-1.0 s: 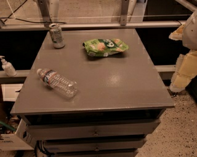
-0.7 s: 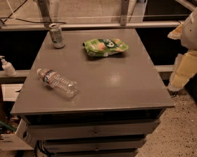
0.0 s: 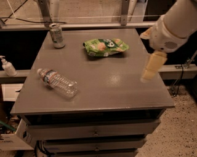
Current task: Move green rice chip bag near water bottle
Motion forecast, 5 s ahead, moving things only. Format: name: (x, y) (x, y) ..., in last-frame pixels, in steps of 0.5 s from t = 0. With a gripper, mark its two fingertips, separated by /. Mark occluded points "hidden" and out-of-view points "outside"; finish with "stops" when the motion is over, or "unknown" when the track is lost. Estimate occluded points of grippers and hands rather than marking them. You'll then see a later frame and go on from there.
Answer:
green rice chip bag: (105, 48) (105, 48) (105, 48) (105, 48) (105, 48) (107, 46) (108, 46) (104, 52) (100, 61) (97, 66) (95, 71)
robot gripper: (143, 81)/(140, 36) (127, 73)/(125, 33) (116, 67)/(116, 31) (107, 61)/(109, 29) (100, 57)/(103, 33) (102, 53)/(103, 36) (103, 50)/(103, 41) (100, 53)/(99, 44) (96, 62)/(95, 52) (94, 68)/(92, 57) (92, 75)/(89, 62)

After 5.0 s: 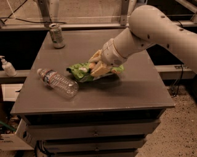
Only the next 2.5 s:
green rice chip bag: (95, 71) (94, 70) (95, 72) (97, 70) (98, 68) (98, 68)
robot gripper: (92, 75)/(89, 62) (91, 74)/(88, 61) (93, 77)/(89, 63) (96, 89)/(91, 64) (104, 94)/(98, 58) (109, 93)/(104, 53)

